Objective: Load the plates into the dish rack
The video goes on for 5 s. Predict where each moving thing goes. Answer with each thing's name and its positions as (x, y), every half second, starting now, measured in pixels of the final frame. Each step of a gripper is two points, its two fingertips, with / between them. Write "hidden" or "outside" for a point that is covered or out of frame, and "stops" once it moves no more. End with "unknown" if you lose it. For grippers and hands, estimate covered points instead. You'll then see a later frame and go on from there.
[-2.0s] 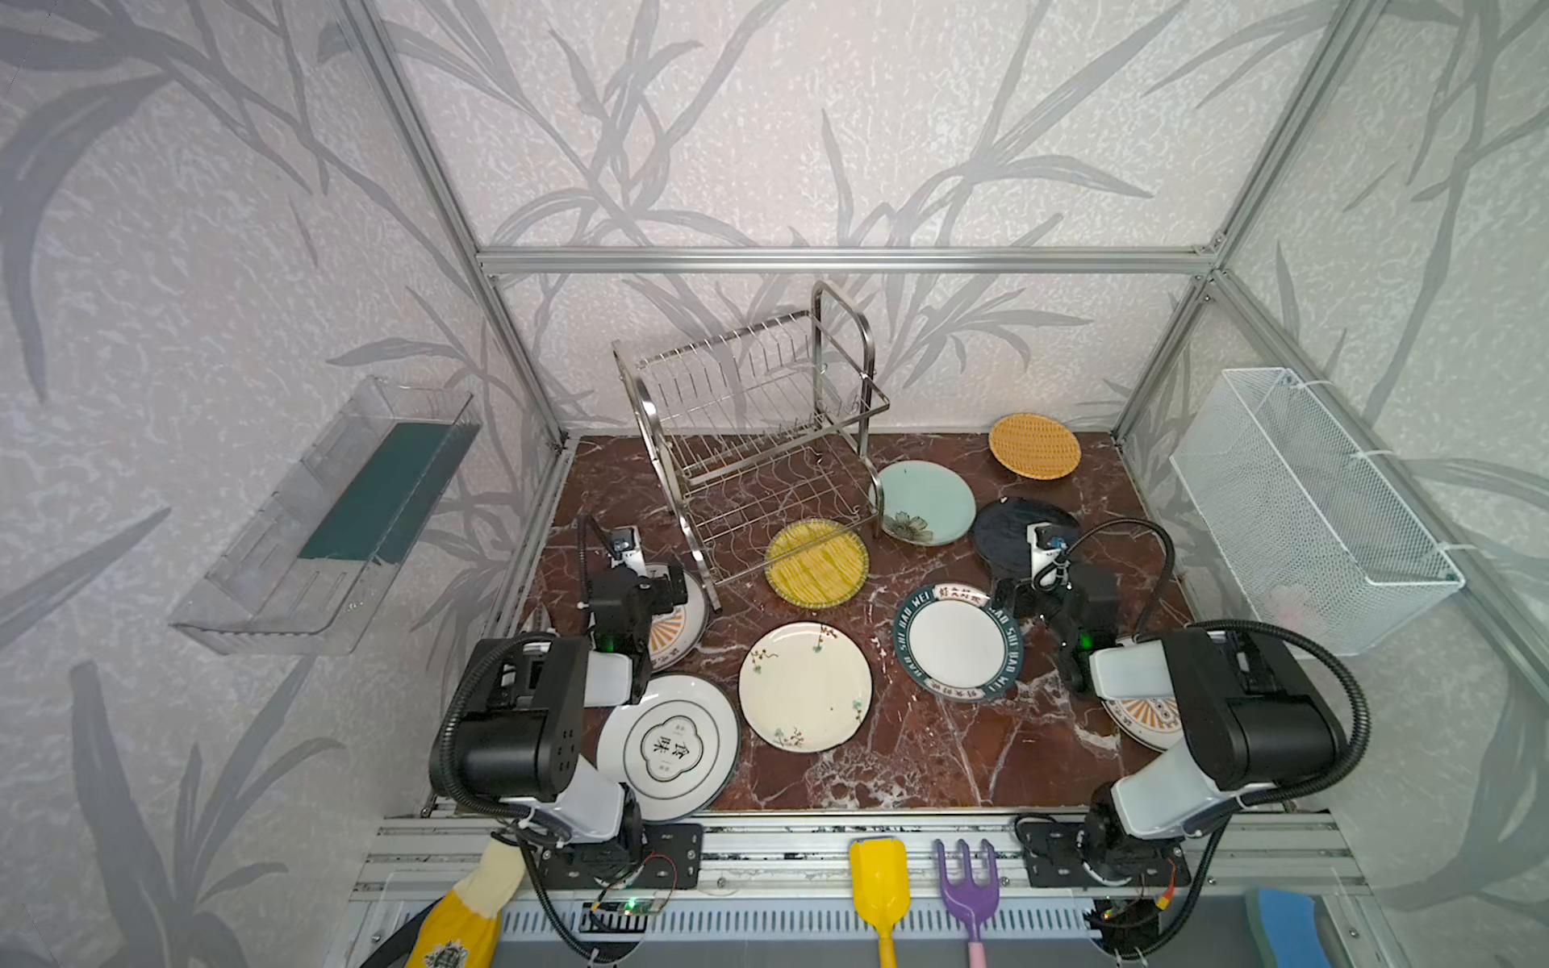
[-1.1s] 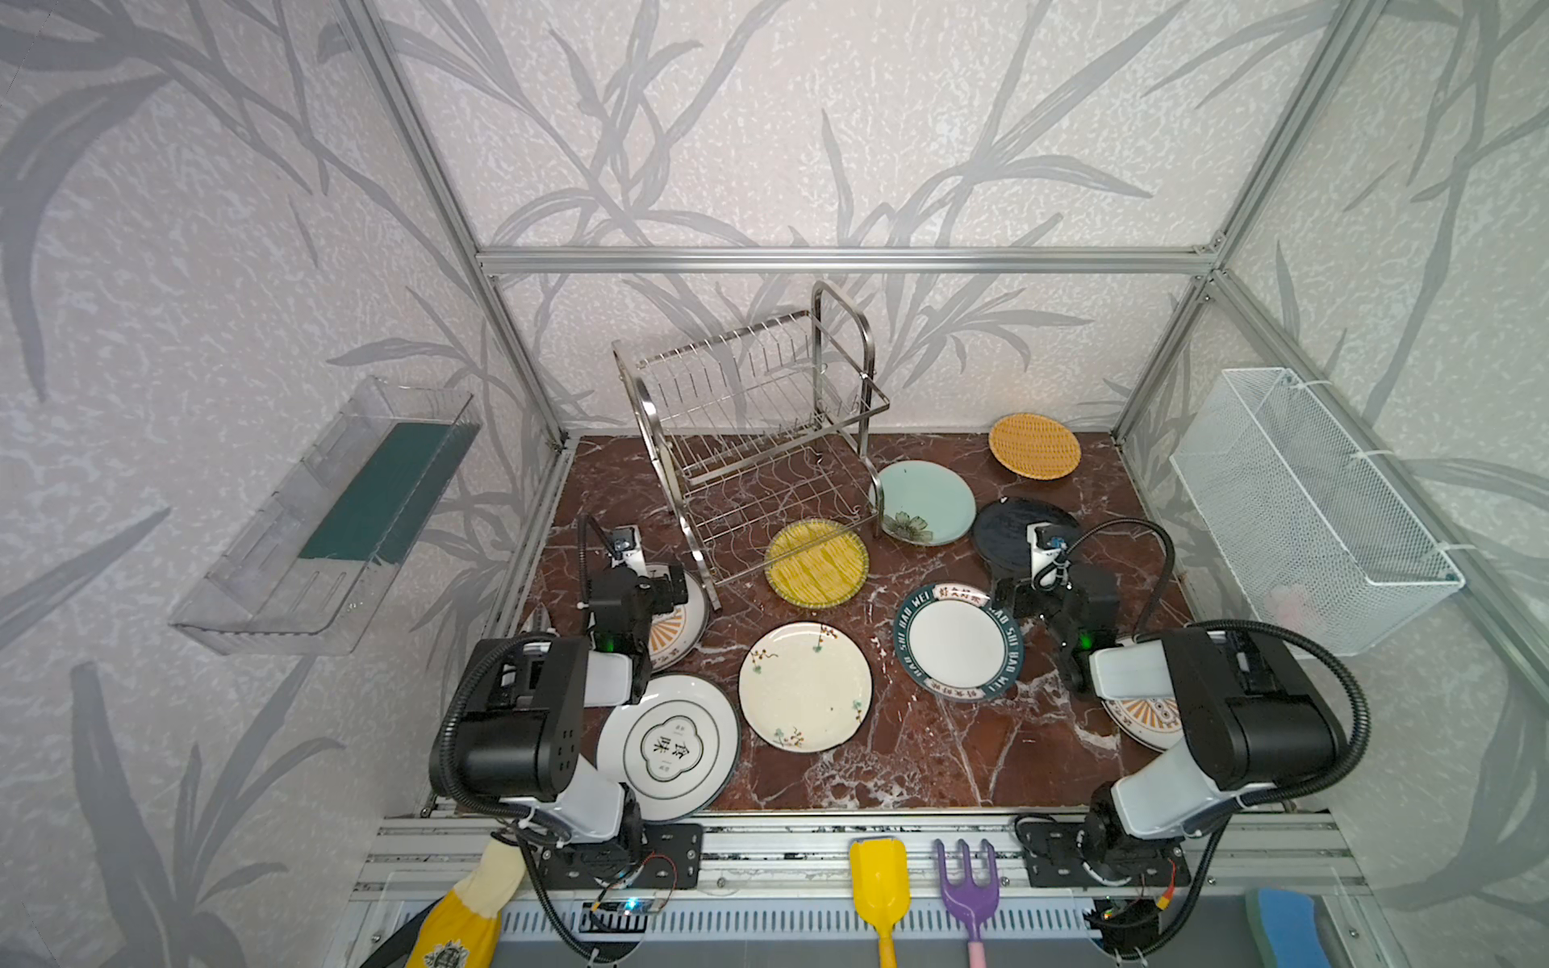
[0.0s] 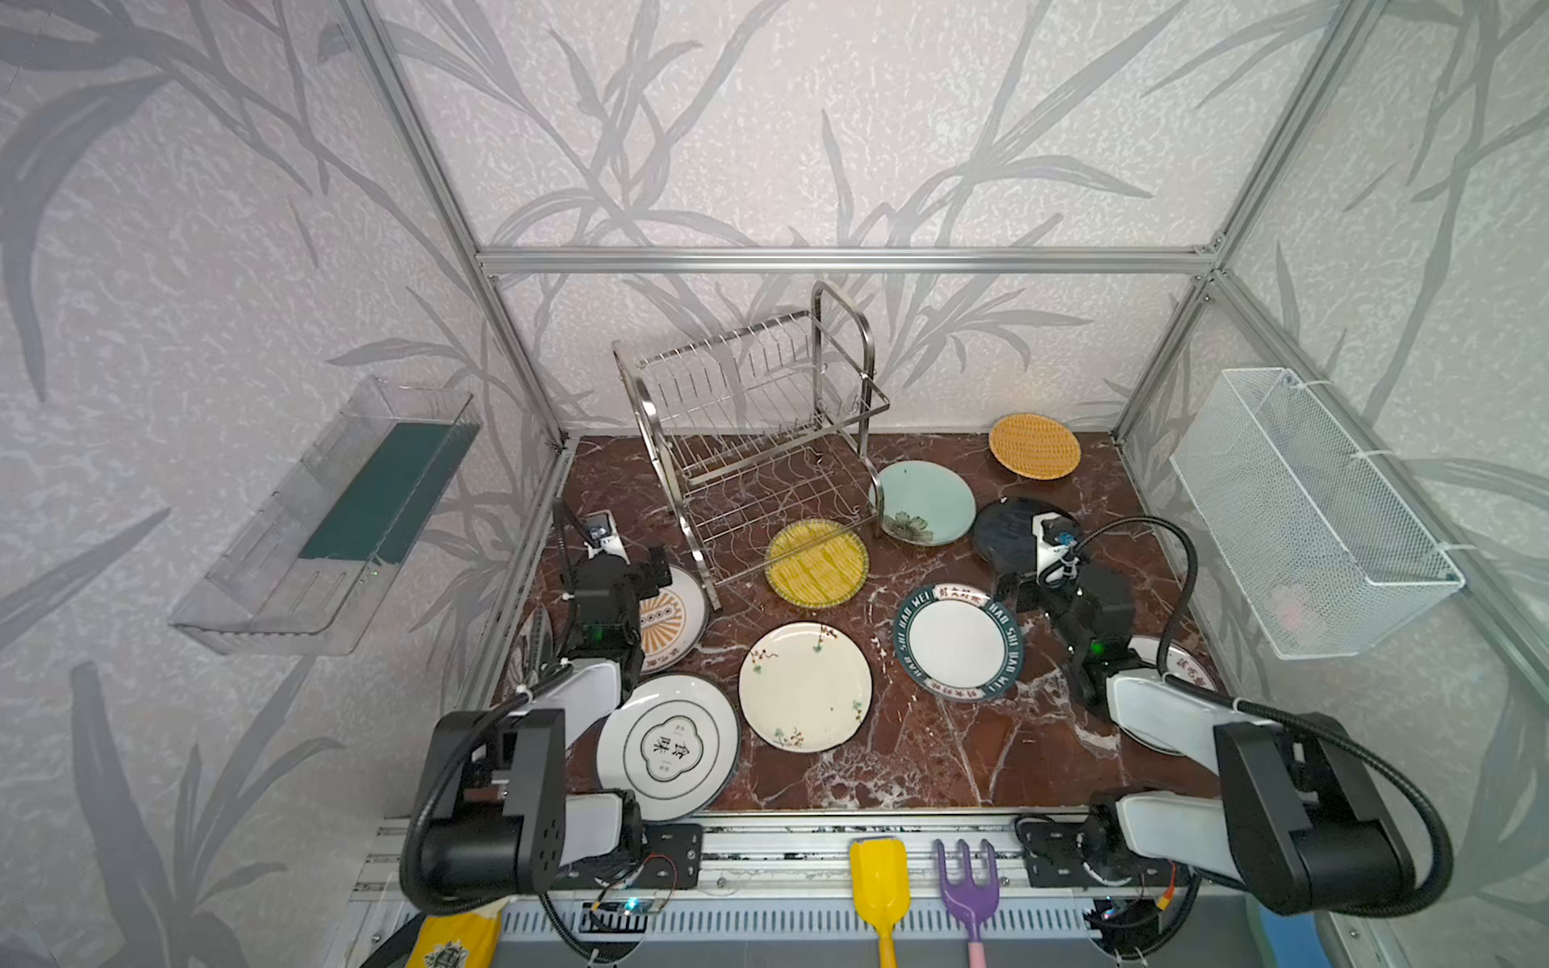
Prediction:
metal wire dish rack: (755, 450) (755, 450) (755, 450) (752, 449) (756, 447) (766, 446) (782, 449) stops
robot's left gripper: (587, 554)/(649, 540) (603, 568)/(655, 531) (673, 593)/(704, 576) (674, 574)/(703, 558) (679, 569)/(696, 560) (678, 558)/(689, 553) (689, 546)/(699, 542) (690, 545)/(701, 542) (685, 545)/(701, 538) (666, 550)/(694, 533) (650, 561)/(692, 531)
robot's right gripper: (990, 551)/(1049, 538) (1028, 518)/(1076, 543) (902, 508)/(943, 500) (854, 494)/(875, 487) (855, 496)/(863, 493) (866, 508)/(873, 506) (882, 526)/(890, 524) (883, 530)/(892, 529) (883, 532)/(892, 531) (880, 524)/(910, 524) (877, 522)/(919, 522)

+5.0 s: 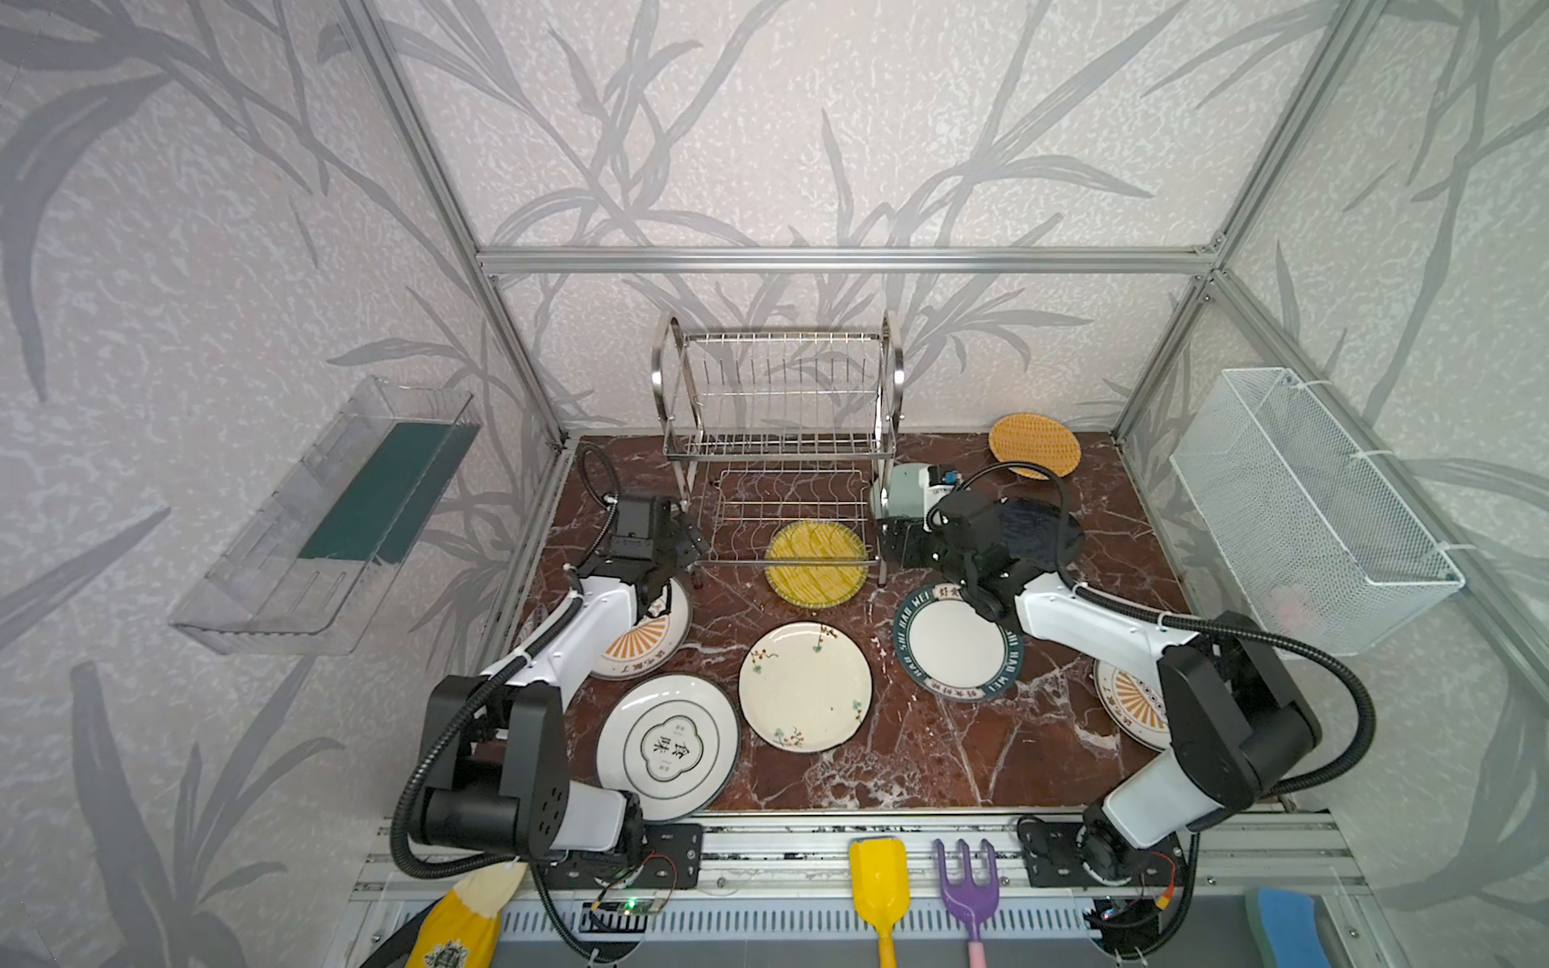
robot's left gripper: (650, 561)/(692, 531) (644, 564)/(692, 529) (641, 565)/(689, 529) (649, 564)/(692, 528) (694, 548)/(726, 517) (772, 540)/(805, 523) (799, 541)/(831, 529) (802, 541)/(832, 528) (802, 541)/(831, 527) stops
robot's right gripper: (877, 522)/(919, 522) (880, 519)/(931, 518) (887, 520)/(941, 517) (935, 519)/(993, 518) (992, 543)/(1046, 556) (1052, 553)/(1094, 589) (1112, 578)/(1139, 629) (1060, 574)/(1078, 613) (1048, 557)/(1058, 584) (1052, 548)/(1056, 566) (1054, 551)/(1055, 556)

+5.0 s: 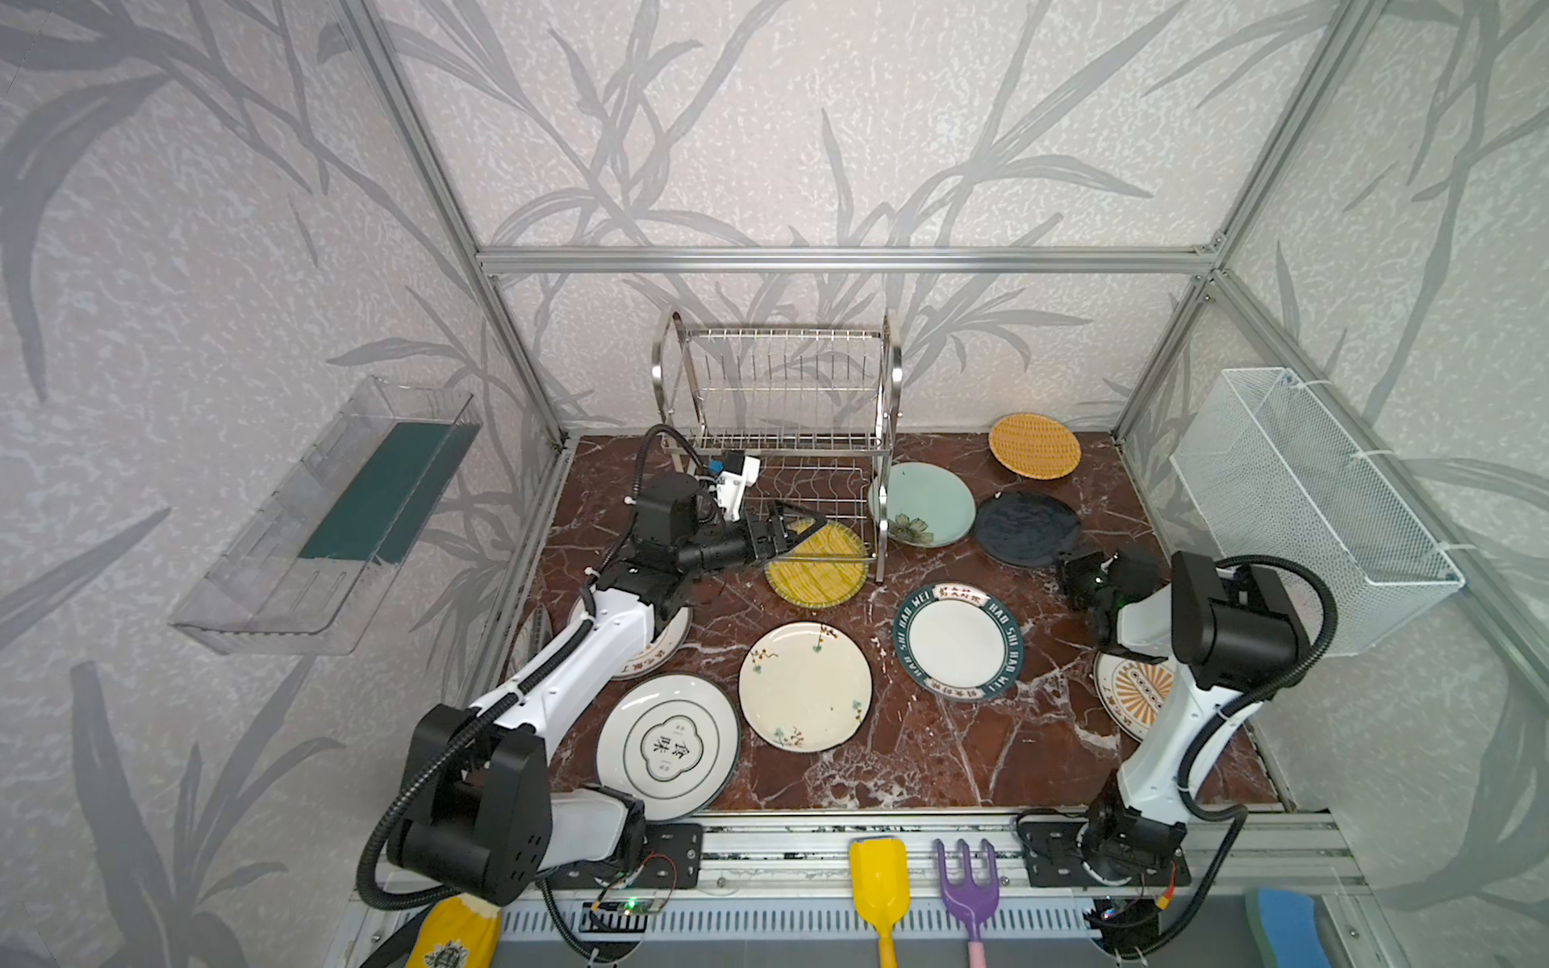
dark navy plate: (1026, 530) (1031, 539) (1037, 548) (1046, 526) (1009, 532) (972, 546) (958, 556) (952, 556) (914, 603) (853, 607) (805, 488)
robot's left gripper: (797, 534)/(823, 519) (795, 534)/(821, 519) (791, 532)/(816, 516) (789, 533)/(814, 516) (819, 569)/(853, 559) (870, 590)/(900, 583) (890, 573)/(912, 565) (911, 553)/(914, 551) (878, 599)/(881, 598) (808, 601)/(811, 601) (758, 478)/(763, 479)
robot's right gripper: (1054, 551)/(1055, 556) (1058, 556)/(1059, 560) (1069, 572)/(1069, 576) (1085, 546)/(1086, 550) (1054, 553)/(1055, 556) (1016, 566)/(1016, 570) (1002, 574)/(1003, 577) (997, 576)/(998, 580) (993, 525)/(1011, 558) (961, 496)/(983, 508) (935, 540)/(952, 516)

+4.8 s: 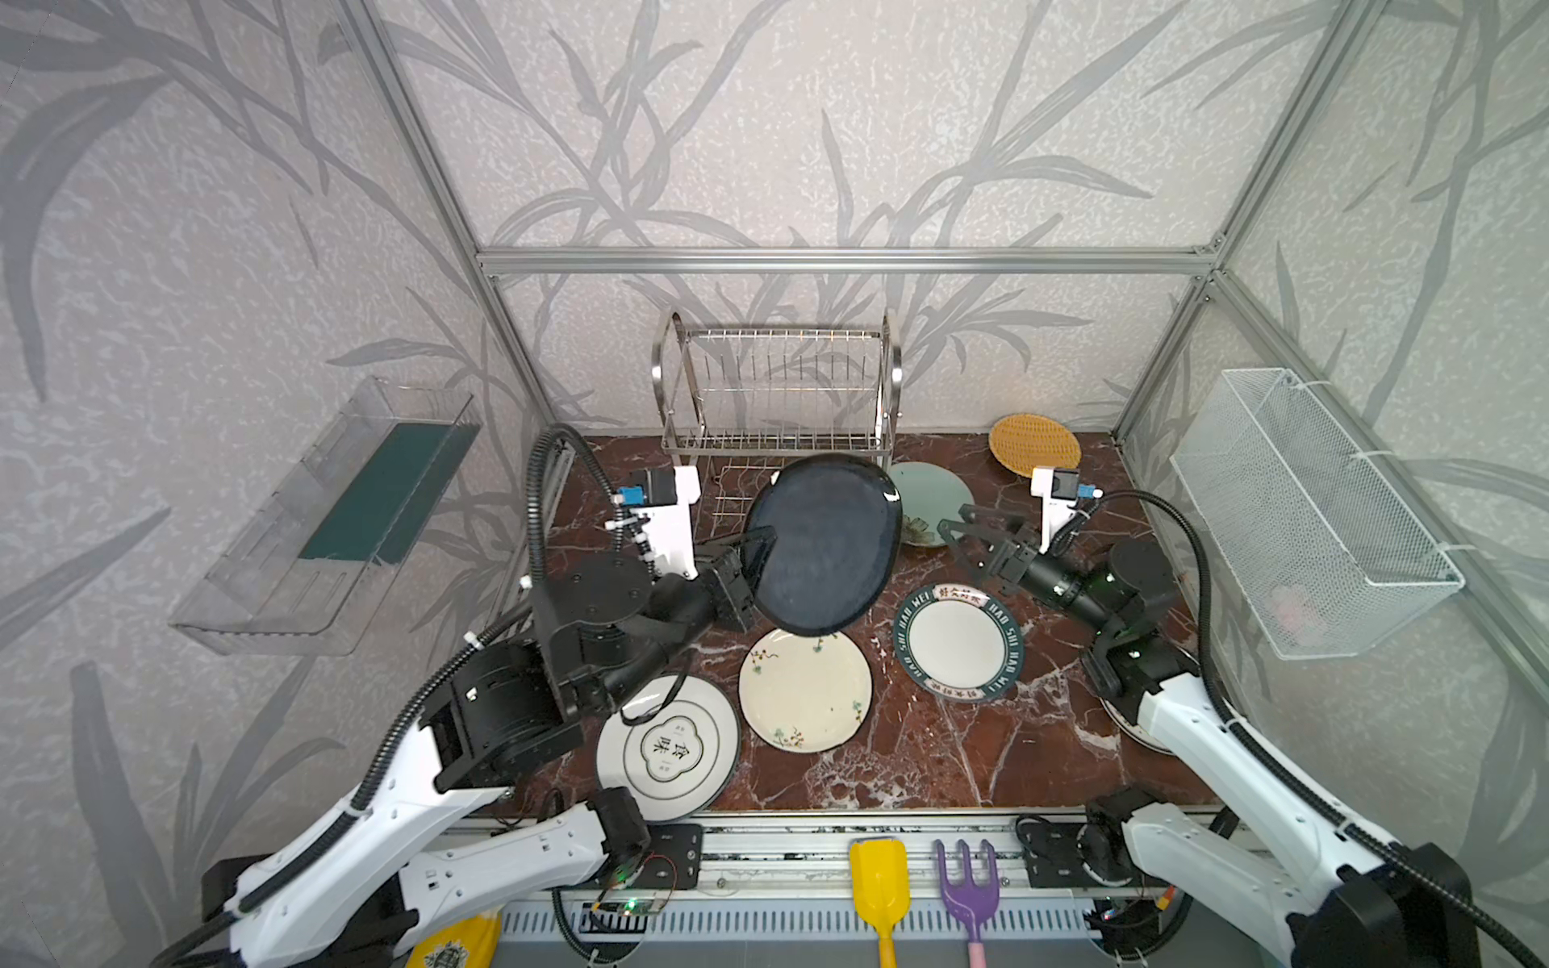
dark navy plate: (821, 542) (781, 407) (702, 333) (687, 344) (694, 347) (700, 355) (700, 367) stops
robot's left gripper: (770, 531)/(774, 531) (743, 404)/(750, 404) (670, 319)/(676, 319) (659, 326)/(664, 326) (668, 327)/(673, 327) (673, 332)/(678, 333) (674, 346)/(679, 347) (675, 355)/(680, 355) (659, 343)/(680, 345) (620, 330)/(699, 327) (666, 405)/(730, 403)
robot's right gripper: (942, 522)/(963, 507) (936, 580)/(953, 539) (925, 584)/(943, 543) (911, 590)/(928, 550) (901, 594)/(919, 555) stops

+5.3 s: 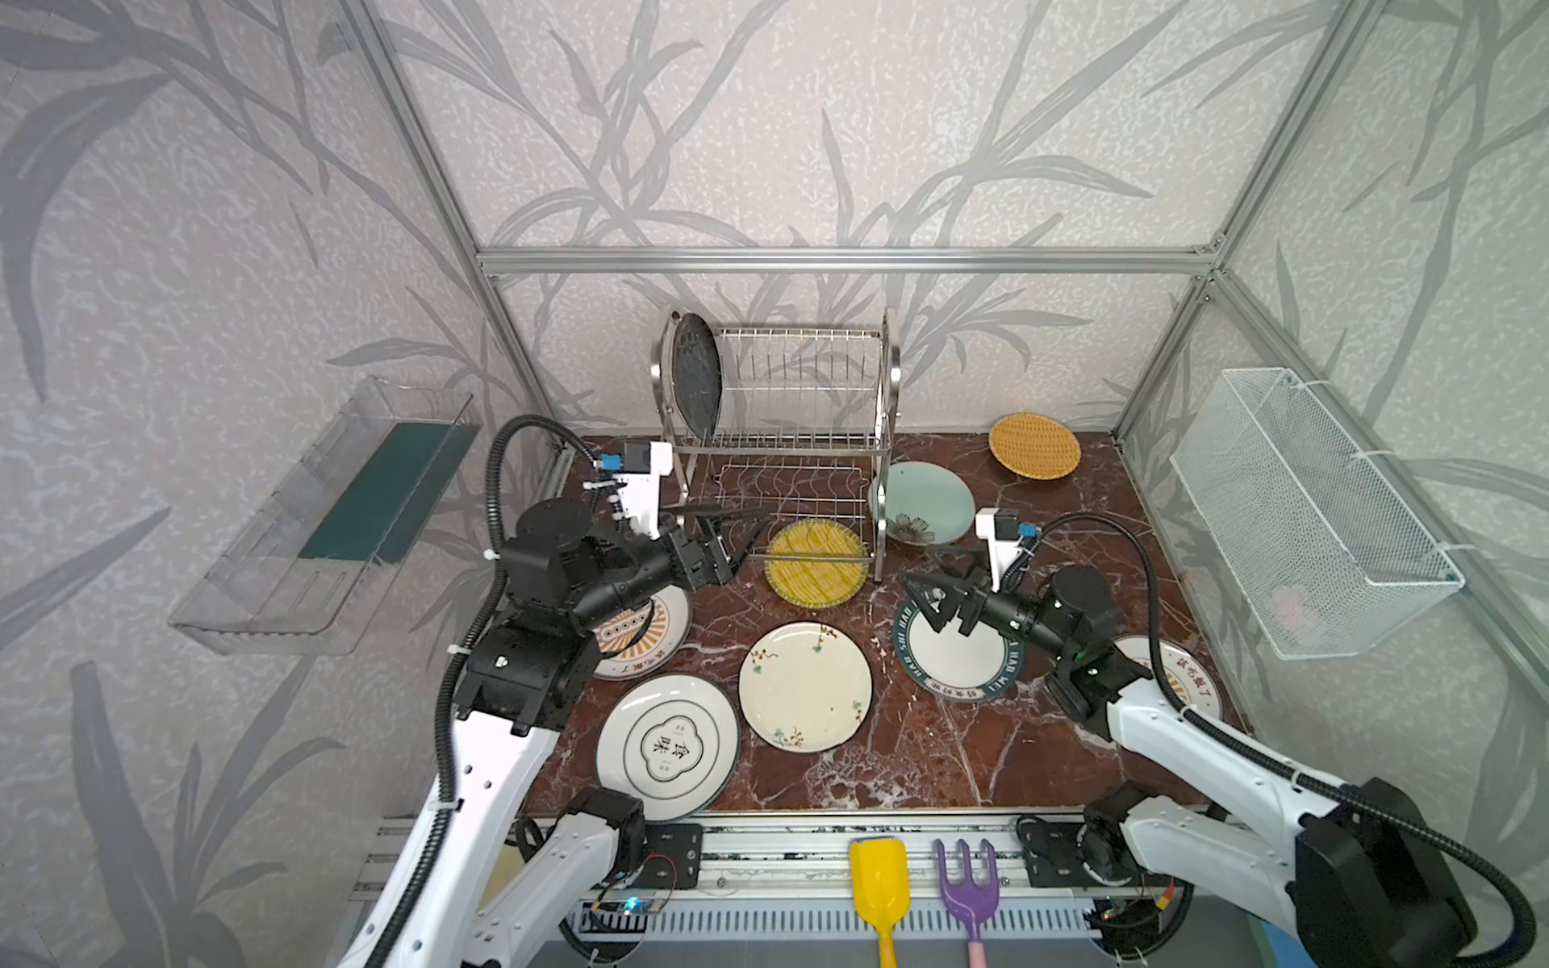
mint green flower plate: (922, 503) (922, 503) (922, 503) (922, 503) (930, 506) (951, 512) (972, 519) (1000, 512) (1003, 527) (961, 572) (931, 593)
robot's left gripper: (724, 508)/(767, 511) (763, 558)/(792, 552) (756, 564)/(787, 563) (755, 563)/(786, 563) (751, 557)/(781, 557) (748, 554)/(778, 554) (745, 552)/(774, 551) (744, 551)/(773, 549) (741, 553)/(771, 550) (772, 592)/(807, 585) (844, 625)/(878, 610)
robot's right gripper: (901, 573)/(928, 548) (998, 515)/(1026, 539) (979, 514)/(999, 542) (952, 504)/(963, 526) (953, 509)/(959, 523) (956, 516)/(959, 522) (977, 527)/(979, 530) (1039, 530)/(1041, 535) (1060, 538)/(1062, 542) (1019, 585)/(1021, 589) (980, 603)/(983, 606)

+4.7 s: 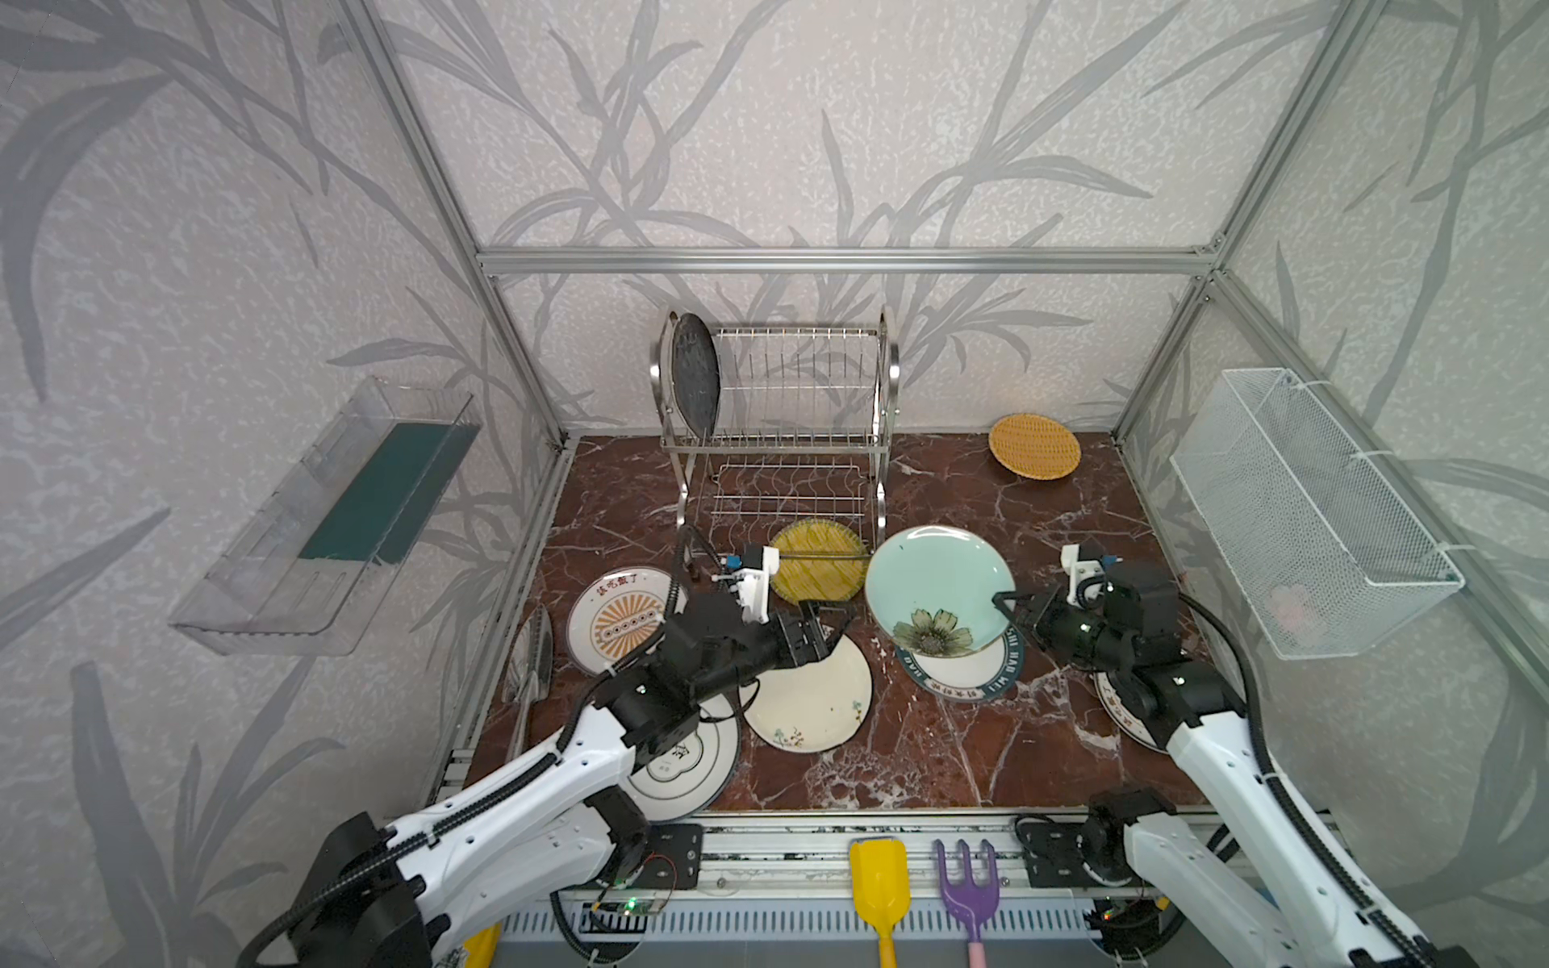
mint green flower plate: (939, 590) (926, 595) (915, 599) (908, 603) (895, 603) (825, 590) (774, 532) (755, 445) (735, 357) (724, 308) (726, 317)
robot's left gripper: (813, 614)/(852, 606) (857, 633)/(887, 615) (884, 634)/(902, 616) (899, 633)/(905, 624) (878, 629)/(883, 623) (805, 615)/(812, 613) (749, 560)/(759, 560) (727, 456)/(741, 456) (689, 351)/(703, 350) stops
robot's right gripper: (996, 596)/(998, 600) (977, 602)/(980, 605) (967, 608)/(970, 611) (964, 611)/(967, 614) (943, 594)/(978, 615) (934, 575)/(976, 570) (925, 608)/(957, 587) (932, 607)/(963, 581) (928, 606)/(957, 580) (923, 607)/(951, 581) (913, 610)/(941, 586)

